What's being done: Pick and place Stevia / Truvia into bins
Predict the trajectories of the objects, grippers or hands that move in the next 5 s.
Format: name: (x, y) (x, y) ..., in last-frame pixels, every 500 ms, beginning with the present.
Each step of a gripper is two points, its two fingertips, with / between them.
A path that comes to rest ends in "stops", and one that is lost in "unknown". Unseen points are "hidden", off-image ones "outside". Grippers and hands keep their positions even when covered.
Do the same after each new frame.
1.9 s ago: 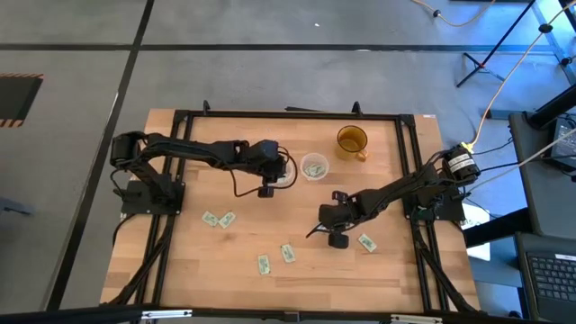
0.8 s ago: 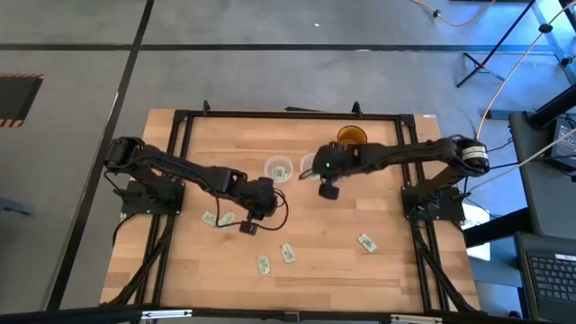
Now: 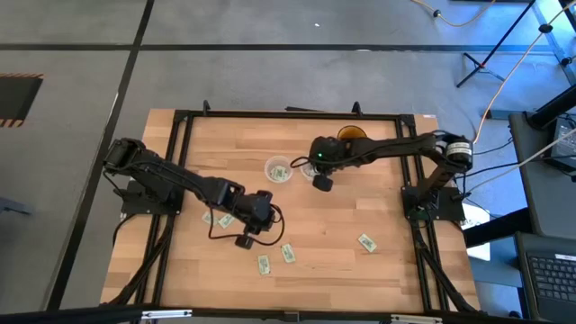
green sweetener packet 1: (227, 220) (227, 220) (227, 220) hidden (227, 220) (227, 220) (227, 220) (226, 220) (248, 196) hidden (279, 172)
robot's left gripper: (270, 227)/(268, 230) (266, 226)/(265, 229) (254, 215)/(254, 219) (242, 204)/(242, 207) (234, 203)/(235, 207) (231, 210)/(232, 215) (233, 213)/(233, 216) (235, 215)/(235, 215) (259, 190)/(259, 190) (274, 166)/(274, 167) (279, 165)/(279, 165)
robot's right gripper: (316, 167)/(316, 166) (314, 167)/(315, 166) (315, 167)/(315, 166) (314, 168)/(316, 162) (313, 168)/(315, 162) (313, 168)/(315, 162) (313, 168)/(315, 162) (311, 167)/(313, 160) (318, 184)/(319, 177) (336, 218)/(338, 210) (351, 235)/(352, 228)

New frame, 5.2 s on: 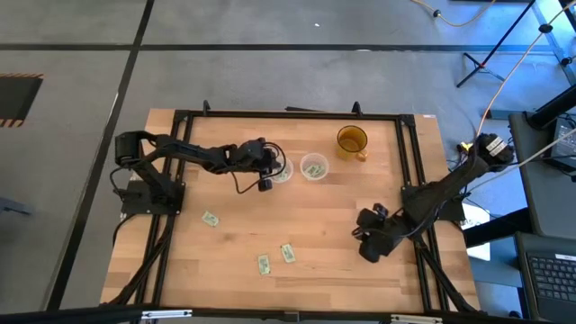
robot's left gripper: (280, 165)/(280, 166) (281, 162)/(282, 166) (246, 183)/(246, 187) (215, 211)/(215, 215) (211, 213)/(211, 219) (210, 215)/(210, 219) (210, 219)/(209, 222) (210, 221)/(210, 221) (213, 221)/(213, 221) (213, 217)/(212, 221) (209, 220)/(209, 223)

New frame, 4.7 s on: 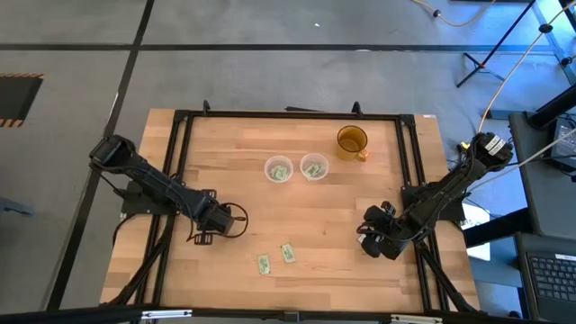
robot's left gripper: (211, 218)/(210, 223) (209, 221)/(209, 222) (230, 208)/(230, 208) (272, 173)/(272, 173) (274, 170)/(274, 172) (279, 162)/(279, 166) (281, 165)/(282, 168) (281, 165)/(282, 168) (281, 164)/(282, 167) (279, 188)/(278, 191) (270, 223)/(268, 226)
robot's right gripper: (360, 232)/(363, 226) (360, 232)/(363, 226) (360, 232)/(363, 226) (360, 232)/(363, 226) (360, 232)/(363, 226) (366, 243)/(369, 238) (368, 242)/(370, 239) (366, 242)/(367, 239) (366, 240)/(366, 240) (355, 222)/(355, 222) (323, 177)/(323, 177)

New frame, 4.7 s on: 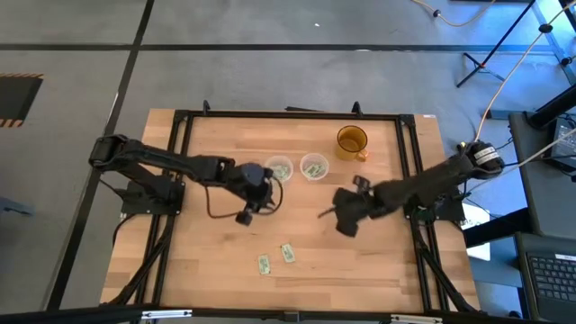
green sweetener packet 4: (264, 265) (264, 265) (264, 265) (264, 265) (264, 265) (264, 263) (264, 258) (262, 254) hidden hidden (280, 169)
robot's left gripper: (274, 205)/(273, 208) (269, 226)/(267, 229) (268, 232)/(265, 236) (271, 249)/(267, 254) (269, 259)/(265, 263) (268, 255)/(265, 258) (265, 254)/(265, 255) (266, 243)/(266, 243) (275, 179)/(275, 179) (273, 168)/(273, 168) (274, 165)/(275, 169)
robot's right gripper: (341, 206)/(341, 206) (316, 167)/(316, 167) (314, 167)/(315, 166) (308, 165)/(310, 160) (303, 164)/(305, 158) (304, 168)/(307, 162) (304, 184)/(305, 178) (305, 221)/(304, 214) (301, 237)/(298, 230) (300, 247)/(298, 240) (298, 255)/(295, 248)

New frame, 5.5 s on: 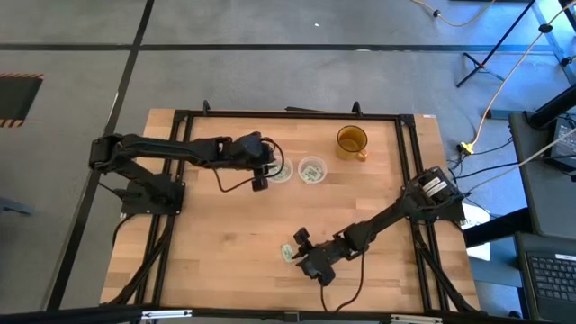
robot's left gripper: (275, 160)/(276, 166) (274, 158)/(274, 163) (273, 158)/(274, 163) (272, 165)/(273, 170) (271, 166)/(272, 171) (271, 168)/(271, 173) stops
robot's right gripper: (296, 266)/(293, 260) (294, 262)/(291, 256) (292, 258)/(292, 257) (292, 256)/(292, 256) (301, 253)/(301, 253) (299, 255)/(298, 253) (294, 262)/(290, 254) (291, 257)/(287, 251) (292, 261)/(288, 254) (290, 260)/(286, 253) (290, 254)/(289, 251)

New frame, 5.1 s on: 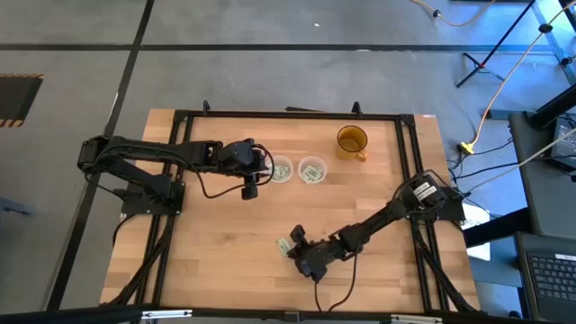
green sweetener packet 5: (284, 247) (286, 243) (293, 239) (293, 236) (293, 232) stops
robot's left gripper: (268, 169)/(268, 174) (268, 169)/(268, 174) (267, 171)/(267, 175) (260, 181)/(260, 185) (258, 196)/(257, 202) (260, 194)/(259, 200) stops
robot's right gripper: (290, 254)/(289, 252) (290, 250)/(290, 250) (289, 241)/(289, 241) (303, 206)/(303, 206) (296, 223)/(296, 221) (297, 237)/(296, 232) (296, 252)/(294, 246) (293, 253)/(291, 248) (294, 243)/(292, 239) stops

